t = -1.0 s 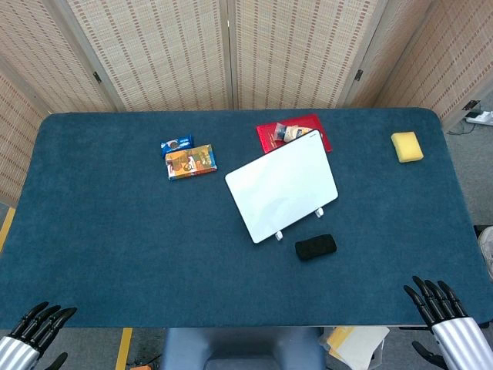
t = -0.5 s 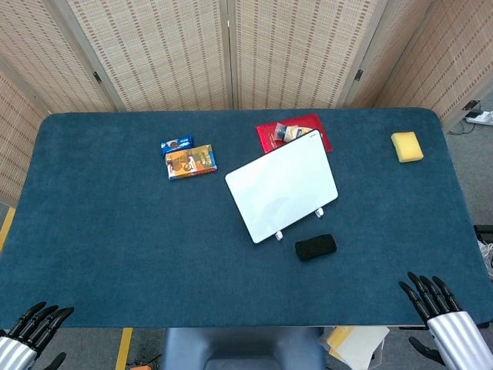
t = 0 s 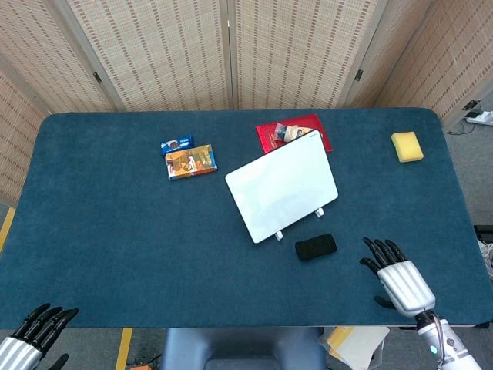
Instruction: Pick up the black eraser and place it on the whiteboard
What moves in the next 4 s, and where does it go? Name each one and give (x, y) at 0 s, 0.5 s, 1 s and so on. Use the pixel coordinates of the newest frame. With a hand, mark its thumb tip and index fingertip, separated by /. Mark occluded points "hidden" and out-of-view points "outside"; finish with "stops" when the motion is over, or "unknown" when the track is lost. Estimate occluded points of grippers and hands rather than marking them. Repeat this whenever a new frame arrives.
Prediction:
black eraser: (316, 247) (316, 247) (316, 247) (319, 246) (320, 213) (297, 196) (290, 195) stops
right robot hand: (374, 298)/(360, 261) (342, 273)/(330, 239) (324, 260)/(312, 228) (324, 256)/(315, 226) (326, 226)/(324, 196) (303, 208)/(298, 180) (300, 206)/(295, 173) (334, 236)/(331, 188) (381, 279)/(375, 227)

